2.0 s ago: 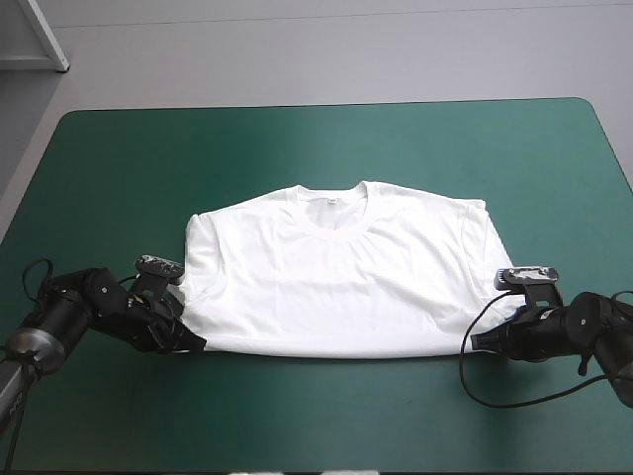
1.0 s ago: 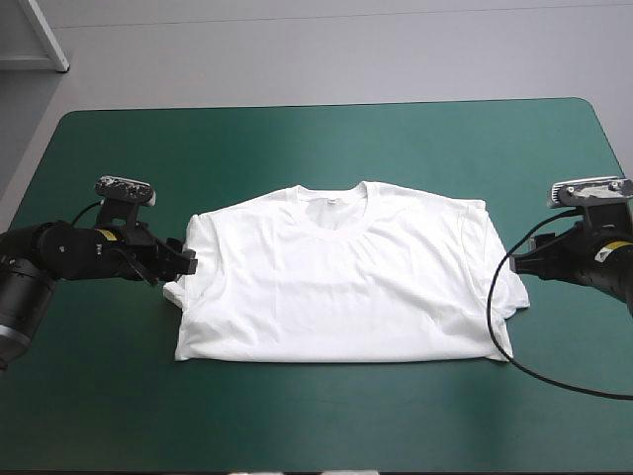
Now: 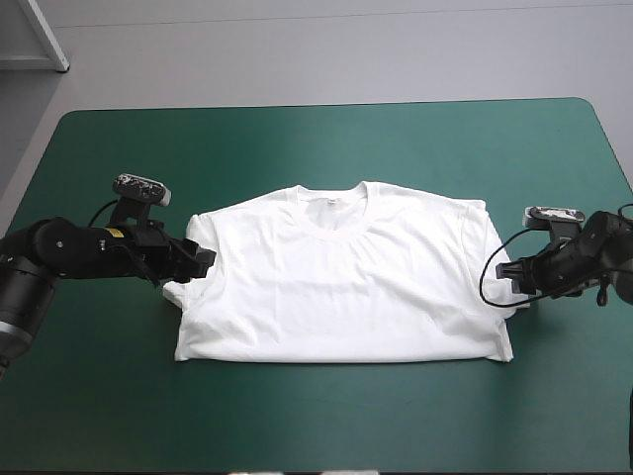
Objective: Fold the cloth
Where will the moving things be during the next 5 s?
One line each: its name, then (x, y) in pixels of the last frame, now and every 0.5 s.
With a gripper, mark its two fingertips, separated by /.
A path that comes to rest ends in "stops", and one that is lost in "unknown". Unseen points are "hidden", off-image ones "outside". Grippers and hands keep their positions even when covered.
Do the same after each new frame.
left gripper: (214, 258)/(188, 280) (212, 260)/(186, 282) (209, 263)/(185, 284) (193, 302)/(174, 294) (197, 295)/(178, 300) (206, 282)/(184, 301) (209, 281)/(187, 300) (228, 293)/(213, 304) (259, 313)/(252, 318) (256, 330)/(244, 336) (228, 350)/(207, 360)
right gripper: (497, 271)/(514, 290) (460, 280)/(471, 292) (423, 287)/(430, 293) (430, 263)/(450, 270) (434, 250)/(459, 259) (435, 248)/(460, 256) (434, 248)/(459, 255) (432, 246)/(458, 253) (433, 249)/(460, 256) (443, 274)/(471, 282) (463, 322)/(491, 331)

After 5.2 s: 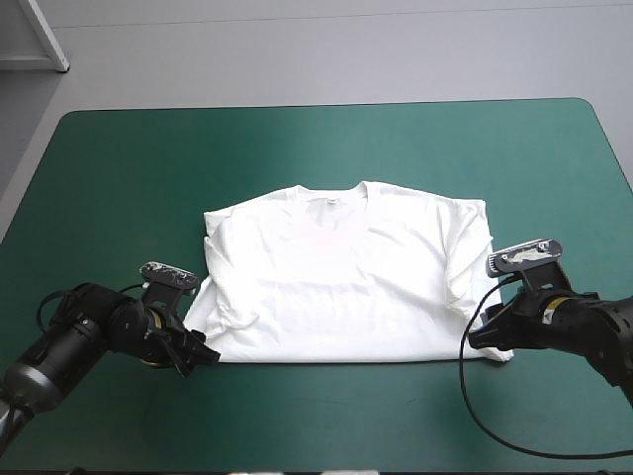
white t-shirt: (348, 280) (348, 280) (348, 280) (348, 280) (343, 301) (340, 288) (332, 267) (336, 262) (342, 257) stops
left gripper: (219, 357)/(194, 368) (223, 351)/(203, 361) (225, 356)/(215, 363) (224, 356)/(215, 362) (202, 381)/(194, 387) (210, 326)/(205, 331) (215, 246)/(210, 251) (236, 234)/(231, 239) (242, 230)/(235, 236) (250, 220)/(237, 236) (313, 234)/(305, 240)
right gripper: (470, 339)/(498, 348) (471, 335)/(499, 343) (467, 360)/(497, 371) (460, 366)/(470, 371) (472, 393)/(478, 398) (476, 351)/(481, 359) (455, 264)/(459, 270) (438, 221)/(443, 227) (448, 212)/(452, 218) (461, 199)/(483, 212) (485, 190)/(514, 206)

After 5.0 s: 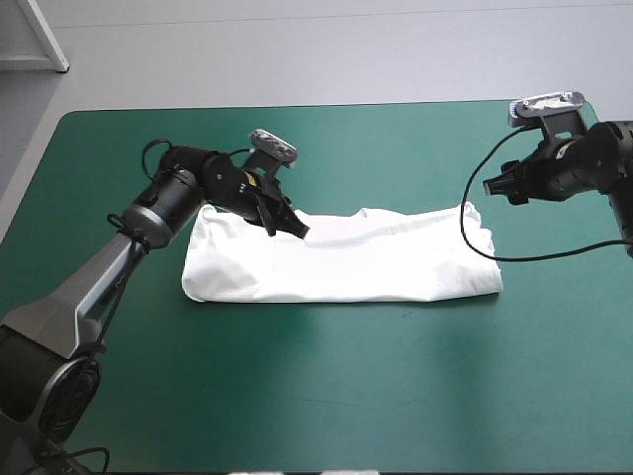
white t-shirt: (342, 256) (342, 256) (342, 256) (341, 255) (340, 254) (315, 248) (279, 248) (264, 254) stops
left gripper: (308, 231)/(300, 237) (345, 255)/(338, 261) (352, 260)/(345, 266) (352, 260)/(345, 266) (352, 260)/(345, 266) (298, 216)/(293, 223) (190, 166)/(187, 174) (146, 172)/(142, 181) (147, 172)/(143, 181) (150, 172)/(146, 180) (156, 171)/(152, 180)
right gripper: (485, 186)/(511, 202) (488, 222)/(514, 239) (483, 228)/(501, 246) (476, 224)/(489, 242) (469, 220)/(477, 238) (406, 196)/(411, 207) (297, 197)/(303, 206) (214, 235)/(223, 243) (181, 269)/(193, 276) (275, 239)/(284, 246) (324, 232)/(334, 239)

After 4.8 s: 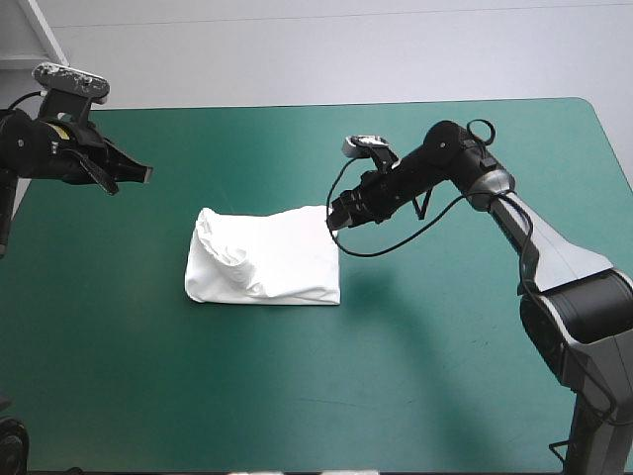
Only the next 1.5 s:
white t-shirt: (264, 257) (264, 257) (304, 249) (459, 220)
left gripper: (151, 171)/(147, 180) (161, 170)/(157, 180) (162, 171)/(158, 181) (166, 171)/(162, 181)
right gripper: (327, 222)/(335, 229) (321, 245)/(331, 253) (344, 226)/(356, 240) (475, 195)/(480, 203)

